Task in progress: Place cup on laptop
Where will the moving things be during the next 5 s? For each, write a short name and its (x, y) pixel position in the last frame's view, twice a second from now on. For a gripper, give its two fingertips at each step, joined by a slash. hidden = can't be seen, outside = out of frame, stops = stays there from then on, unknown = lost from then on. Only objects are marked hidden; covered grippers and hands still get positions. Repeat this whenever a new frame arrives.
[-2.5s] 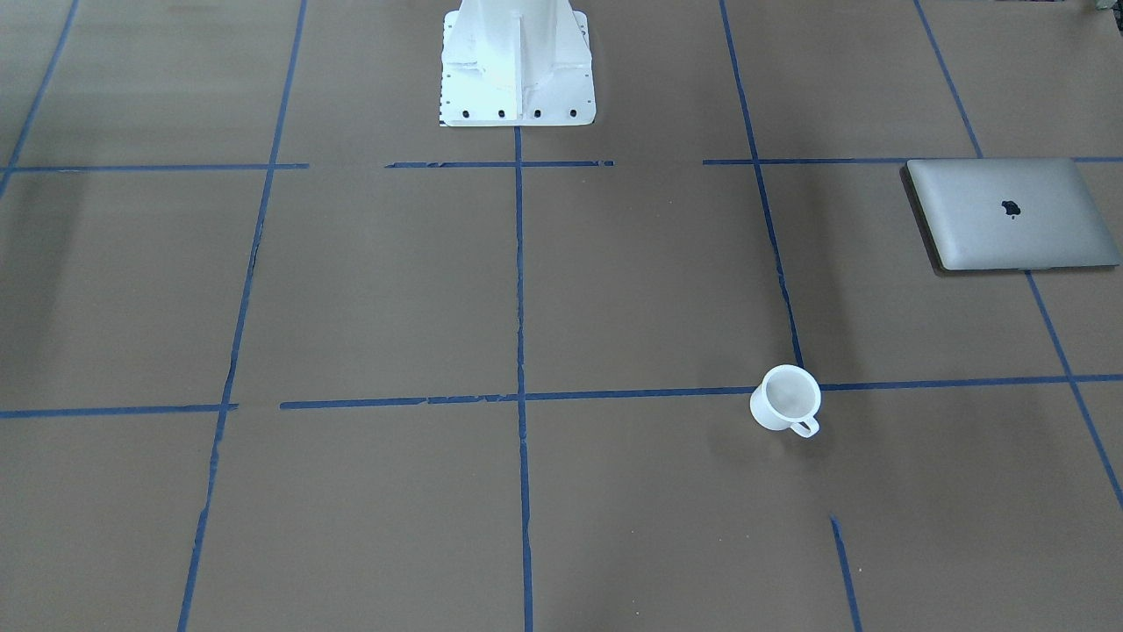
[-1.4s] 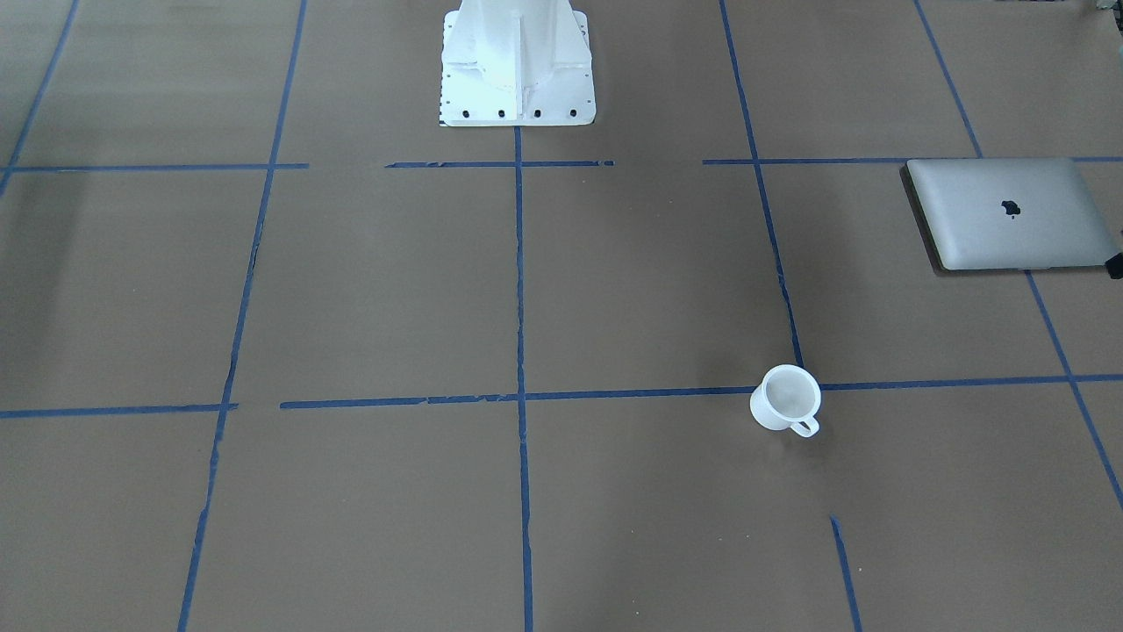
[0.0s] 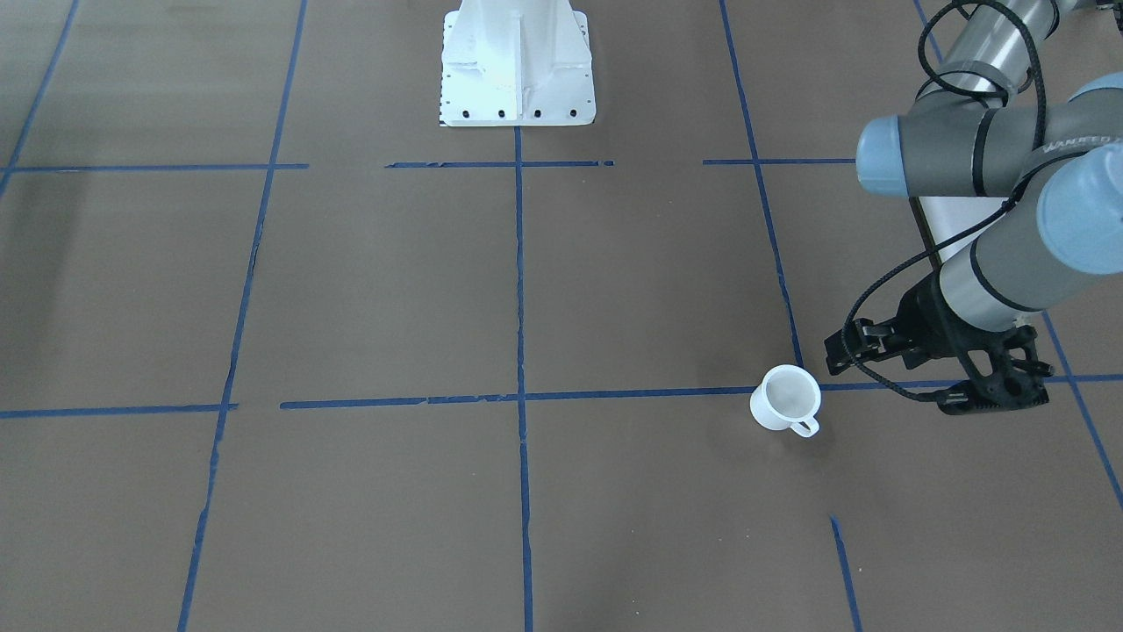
white cup: (786, 400) (786, 400) (786, 400) (786, 400) (786, 400) (790, 398) (795, 395) (800, 392) (877, 357) (938, 315) (977, 268)
robot's left gripper: (904, 363)/(835, 367) (866, 416)/(800, 426) (842, 429)/(780, 439) (831, 420)/(770, 430) (833, 423)/(774, 432) (821, 421)/(769, 428) (807, 423)/(776, 427) (807, 431)/(797, 433) (868, 414)/(857, 416) (987, 334)/(975, 335) (1024, 251)/(1013, 252)

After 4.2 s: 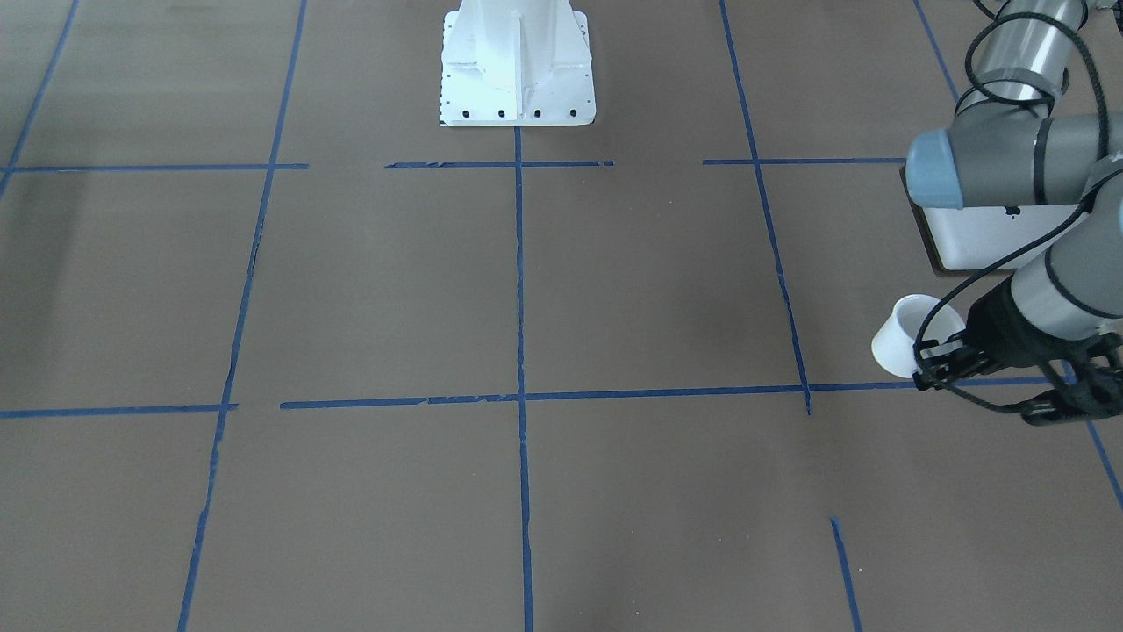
white cup: (918, 339) (957, 292) (996, 245) (1034, 198) (1039, 190) (1033, 194) stops
robot's left gripper: (931, 383)/(919, 384) (1010, 286)/(998, 287) (1034, 230)/(1024, 232) (1049, 224)/(1039, 225) (1052, 221)/(1043, 223) (1049, 220)/(1040, 221) (1067, 218)/(1025, 223) (1069, 232)/(1017, 233) (1110, 256)/(1051, 255) outside/(1121, 253) outside

